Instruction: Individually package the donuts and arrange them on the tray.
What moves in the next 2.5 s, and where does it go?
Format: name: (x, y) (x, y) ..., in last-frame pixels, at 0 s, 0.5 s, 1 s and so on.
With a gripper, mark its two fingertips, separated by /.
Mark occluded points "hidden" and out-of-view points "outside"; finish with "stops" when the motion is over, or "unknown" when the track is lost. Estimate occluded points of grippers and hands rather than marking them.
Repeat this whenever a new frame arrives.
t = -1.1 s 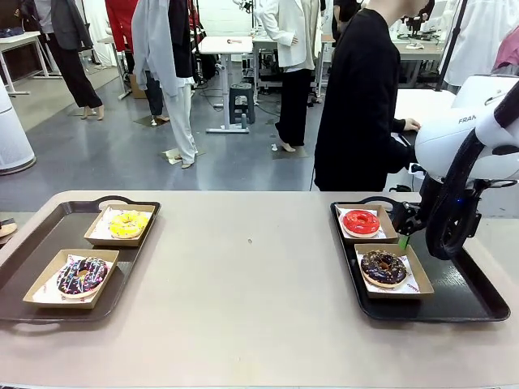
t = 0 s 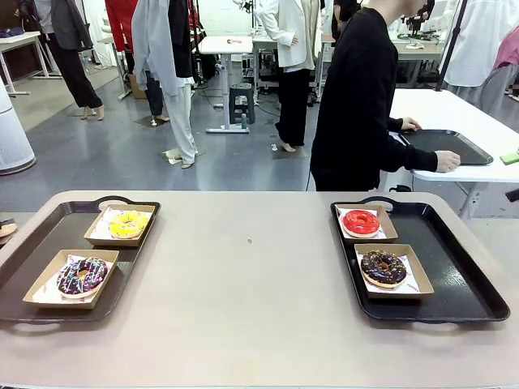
robot's right gripper: (506, 195)/(498, 162) (504, 230)/(505, 194) stops

